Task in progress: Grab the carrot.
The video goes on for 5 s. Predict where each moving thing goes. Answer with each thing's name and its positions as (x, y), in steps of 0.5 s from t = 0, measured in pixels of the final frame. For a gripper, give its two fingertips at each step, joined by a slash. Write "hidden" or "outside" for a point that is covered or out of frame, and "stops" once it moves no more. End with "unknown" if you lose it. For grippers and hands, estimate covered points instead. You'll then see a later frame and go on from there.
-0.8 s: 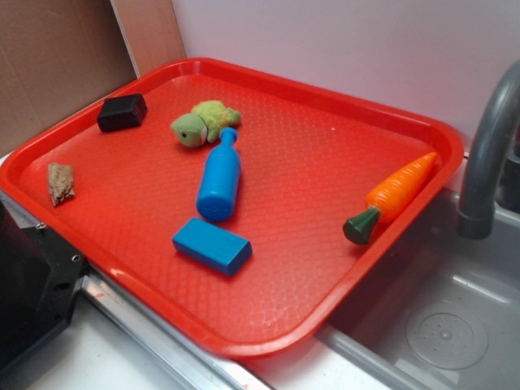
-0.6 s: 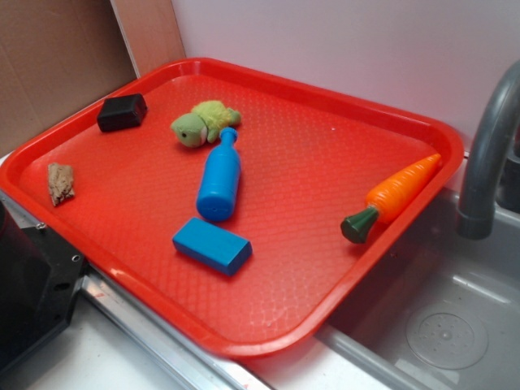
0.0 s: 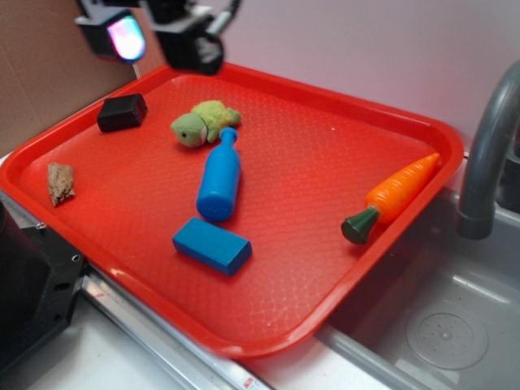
orange toy carrot: (392, 197) (392, 197) (392, 197) (392, 197) (388, 197) (369, 194) (344, 199) (355, 204) (377, 209) (377, 211) (376, 213)
black robot gripper: (122, 54)/(188, 67) (191, 82)/(259, 103) (255, 124)/(322, 151) (328, 142)/(393, 173) (372, 149)/(433, 179) (352, 144)/(414, 175) (336, 160)/(405, 190) (298, 169)/(373, 192) (286, 169)/(359, 186) (314, 170)/(383, 192) (330, 175)/(398, 201)

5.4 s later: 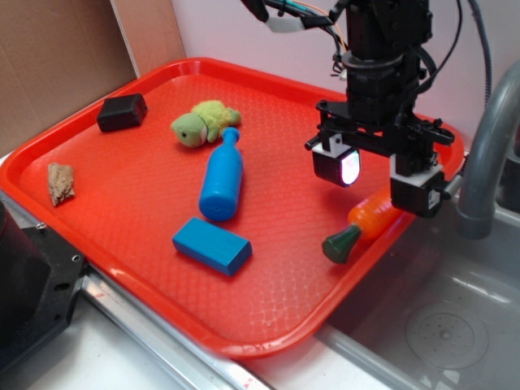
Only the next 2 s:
orange toy carrot: (375, 214) (323, 205) (305, 196) (303, 158) (234, 67)
black robot gripper: (343, 180)/(410, 209) (300, 188)/(357, 221) (296, 180)/(336, 215) (301, 139)/(337, 174) (235, 51)/(274, 74)

